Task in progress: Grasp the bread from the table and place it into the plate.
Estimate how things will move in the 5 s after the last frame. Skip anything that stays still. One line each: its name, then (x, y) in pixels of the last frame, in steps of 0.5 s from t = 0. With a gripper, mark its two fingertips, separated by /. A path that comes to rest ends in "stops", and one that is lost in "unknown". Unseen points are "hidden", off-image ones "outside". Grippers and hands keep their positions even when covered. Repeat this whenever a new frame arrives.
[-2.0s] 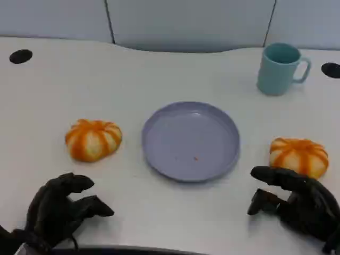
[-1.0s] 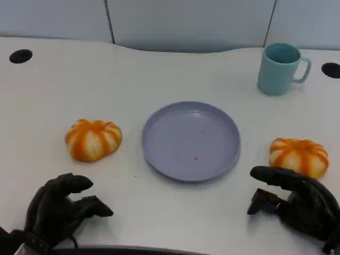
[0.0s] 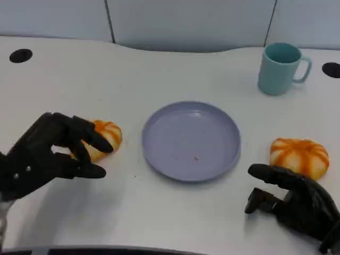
orange striped bread roll: (93, 140) (93, 140) (93, 140) (93, 140) (93, 140) (93, 140) (93, 143) (93, 146) (93, 148) stops
left gripper: (104, 173)/(110, 150) (94, 155)/(101, 107) (91, 151)/(90, 103) (102, 155)/(99, 116) (108, 157)/(103, 123) (109, 159)/(104, 126) (107, 163)/(103, 129) (105, 168)/(102, 132) (102, 172)/(100, 137) (103, 163)/(101, 136) (109, 144)/(106, 124)

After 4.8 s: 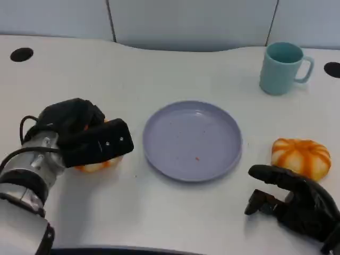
orange striped bread roll: (97, 148) (92, 149) (89, 151) (89, 151) (89, 151) (89, 151) (89, 151) (89, 151) (90, 151) (92, 151) (94, 155)
left gripper: (107, 151)/(104, 131) (111, 132)/(108, 114) (113, 118)/(111, 98) (110, 129)/(107, 96) (104, 142)/(99, 105) (103, 144)/(98, 112) (105, 152)/(97, 123) (108, 162)/(98, 132) (106, 172)/(99, 136) (102, 180)/(99, 138) (102, 177)/(99, 144)
right gripper: (247, 213)/(250, 171) (246, 212)/(250, 170) (245, 212)/(249, 170) (244, 210)/(248, 169) (244, 211)/(249, 170) (244, 211)/(249, 171) (245, 212)/(249, 171) (245, 213)/(250, 173) (245, 215)/(251, 176) (245, 214)/(253, 177) (245, 211)/(256, 177)

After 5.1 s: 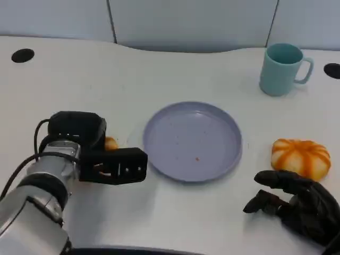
orange striped bread roll: (95, 156) (103, 141) (111, 114) (133, 90) (171, 103) (200, 225) hidden hidden hidden hidden hidden
left gripper: (101, 176)/(99, 146) (109, 156)/(104, 130) (116, 124)/(109, 102) (133, 103)/(129, 80) (170, 116)/(168, 93) (183, 132)/(183, 117) (181, 139)/(186, 125) (180, 150)/(186, 116) (179, 140)/(185, 104) (175, 119)/(184, 92) (162, 105)/(172, 58)
right gripper: (245, 211)/(256, 177) (246, 211)/(255, 176) (246, 211)/(255, 175) (241, 207)/(247, 175) (241, 207)/(247, 175) (241, 207)/(248, 175) (241, 207)/(248, 175) (238, 185)/(253, 160) stops

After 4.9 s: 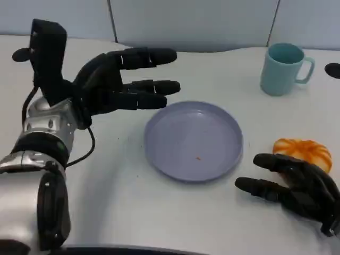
left gripper: (165, 102)/(175, 55) (154, 115)/(163, 71) (142, 127)/(151, 88) (139, 125)/(145, 81) (136, 123)/(139, 74) (136, 121)/(134, 67) (137, 122)/(134, 66) (135, 113)/(132, 69) (142, 109)/(132, 72) (150, 106)/(132, 73) (135, 129)/(117, 95)
right gripper: (237, 183)/(255, 160) (237, 183)/(255, 160) (237, 183)/(256, 160) (238, 183)/(256, 160) (238, 183)/(256, 160) (238, 183)/(256, 160) (238, 183)/(256, 160) (238, 193)/(257, 171) (240, 202)/(256, 175) (242, 209)/(253, 176) (241, 209)/(253, 176)

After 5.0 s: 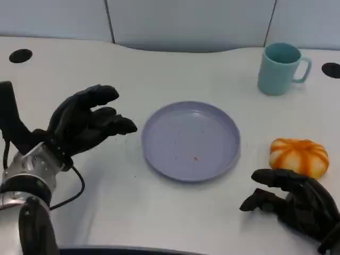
left gripper: (135, 129)/(117, 95) (123, 151)/(104, 122) (122, 186)/(110, 164) (121, 201)/(110, 180) (119, 212)/(107, 189) (117, 223)/(105, 198) (115, 222)/(102, 195) (115, 217)/(101, 186) (117, 210)/(100, 178) (118, 208)/(101, 175) (118, 208)/(101, 175)
right gripper: (241, 209)/(253, 176) (242, 209)/(253, 176) (243, 213)/(252, 178) (243, 215)/(252, 178) (244, 216)/(252, 179) (245, 217)/(252, 179) (244, 212)/(253, 176) (243, 210)/(254, 174) stops

